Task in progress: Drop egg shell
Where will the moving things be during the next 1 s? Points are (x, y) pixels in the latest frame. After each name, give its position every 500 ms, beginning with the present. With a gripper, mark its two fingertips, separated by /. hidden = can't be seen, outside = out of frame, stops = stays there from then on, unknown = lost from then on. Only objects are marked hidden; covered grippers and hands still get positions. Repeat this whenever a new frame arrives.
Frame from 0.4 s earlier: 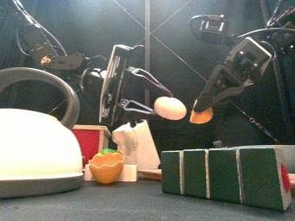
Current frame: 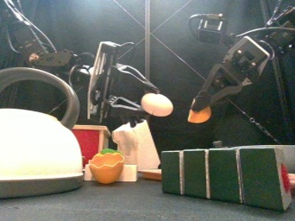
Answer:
pale pink egg: (157, 105) (147, 102) (147, 102)
orange egg shell half: (200, 111) (183, 117) (161, 159)
left gripper: (159, 92)/(150, 112) (150, 90)/(141, 109) (150, 90)/(141, 109)
right gripper: (194, 111)/(197, 110) (176, 116)/(180, 115) (171, 120)/(178, 125)

